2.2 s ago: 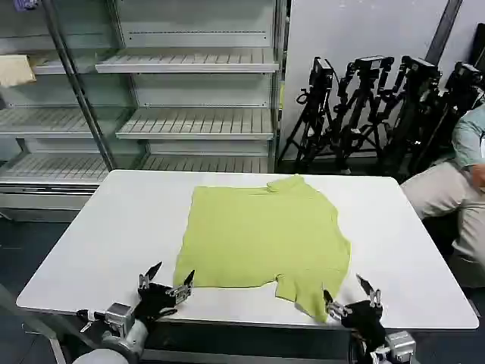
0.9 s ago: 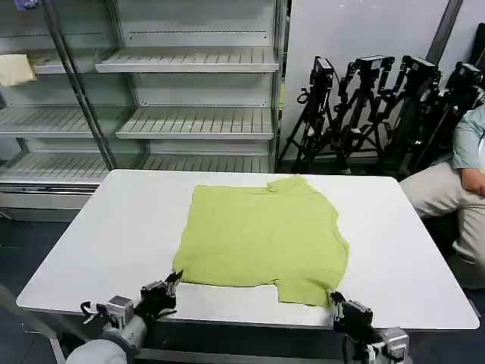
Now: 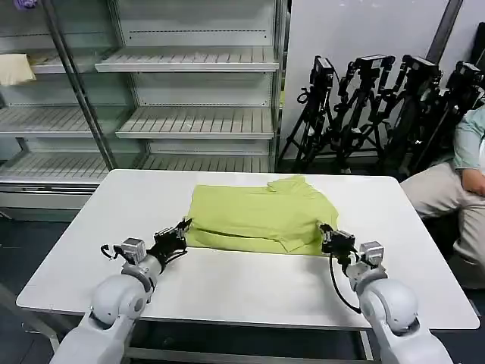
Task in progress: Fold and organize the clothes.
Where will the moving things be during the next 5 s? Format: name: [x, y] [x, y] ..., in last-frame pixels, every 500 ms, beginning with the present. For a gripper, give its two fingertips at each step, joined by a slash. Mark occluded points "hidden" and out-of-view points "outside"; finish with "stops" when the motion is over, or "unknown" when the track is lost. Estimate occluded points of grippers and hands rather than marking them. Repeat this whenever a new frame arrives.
lime green T-shirt: [263, 218] [263, 217] [263, 216] [264, 218] [265, 224] [262, 244] [261, 254] [262, 256] [261, 256] [258, 256] [256, 256]
robot's left gripper: [178, 217]/[202, 220] [174, 219]/[197, 222] [189, 240]/[190, 240] [192, 243]/[192, 243] [190, 253]/[190, 253] [162, 275]/[188, 282] [160, 261]/[188, 269] [175, 224]/[200, 229] [183, 209]/[205, 212] [189, 212]/[189, 212] [190, 214]/[190, 214]
robot's right gripper: [301, 216]/[325, 210] [311, 221]/[335, 216] [331, 238]/[331, 238] [332, 243]/[332, 243] [327, 255]/[327, 255] [320, 284]/[347, 275] [317, 264]/[345, 255] [313, 215]/[338, 210] [302, 197]/[325, 195] [305, 200]/[305, 200] [300, 201]/[300, 201]

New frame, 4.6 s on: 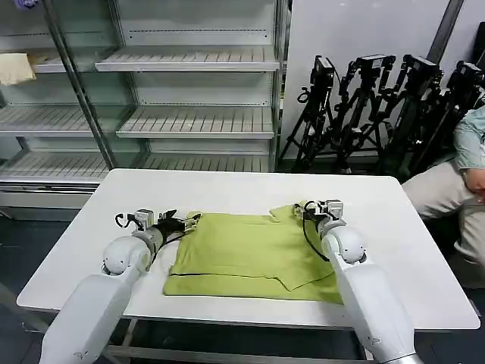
lime green T-shirt: [258, 256] [256, 256] [254, 256] [255, 257] [256, 262] [256, 267] [256, 270] [258, 270] stops
robot's left gripper: [189, 212]/[189, 212] [190, 215]/[191, 215] [192, 214]/[193, 214] [188, 214]/[189, 214] [191, 228]/[191, 228] [189, 237]/[189, 237] [177, 241]/[200, 247] [170, 242]/[193, 247] [180, 257]/[180, 257] [183, 261]/[184, 261] [184, 261]/[184, 261]
robot's right gripper: [304, 200]/[304, 200] [299, 202]/[299, 202] [300, 202]/[300, 202] [307, 199]/[307, 199] [309, 216]/[309, 216] [313, 227]/[313, 227] [302, 241]/[328, 232] [310, 244]/[336, 235] [315, 243]/[342, 234] stops

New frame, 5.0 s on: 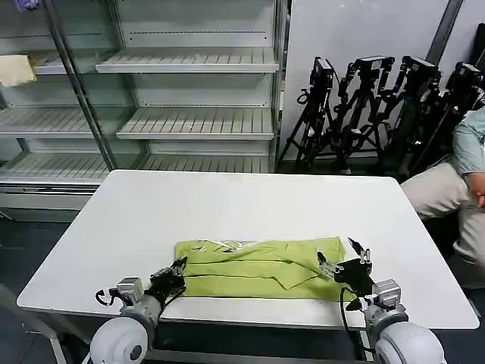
lime green T-shirt: [261, 270] [222, 264] [196, 259] [219, 263] [229, 264] [230, 265] [230, 265] [230, 265] [232, 265] [220, 262] [143, 251]
robot's left gripper: [184, 261]/[184, 261] [131, 248]/[132, 248] [131, 222]/[131, 222] [202, 233]/[203, 233] [244, 238]/[244, 238] [241, 230]/[267, 240] [198, 224]/[224, 230] [180, 247]/[205, 249] [198, 255]/[199, 255] [202, 256]/[202, 256] [109, 238]/[109, 238]
robot's right gripper: [315, 242]/[342, 234] [318, 239]/[346, 230] [325, 234]/[354, 225] [330, 229]/[359, 220] [334, 226]/[364, 217] [333, 225]/[363, 217] [330, 225]/[359, 216] [330, 225]/[360, 217] [333, 226]/[363, 218] [331, 225]/[361, 216] [326, 224]/[355, 216]

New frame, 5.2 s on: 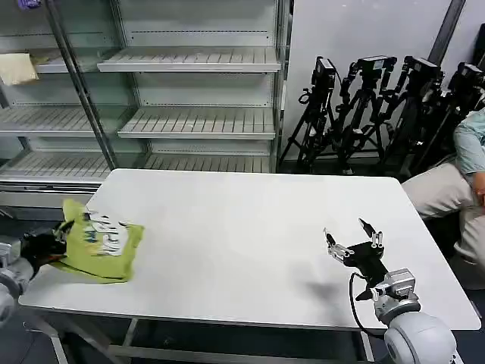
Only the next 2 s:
lime green T-shirt: [98, 244] [139, 250] [170, 255] [201, 259] [225, 263]
robot's left gripper: [71, 223]/[72, 223] [156, 240]/[157, 240] [222, 243]/[226, 244] [239, 223]/[268, 230] [171, 193]/[198, 201]
robot's right gripper: [325, 225]/[354, 216] [325, 225]/[355, 216] [331, 214]/[361, 205] [328, 202]/[358, 194] [320, 201]/[349, 193]

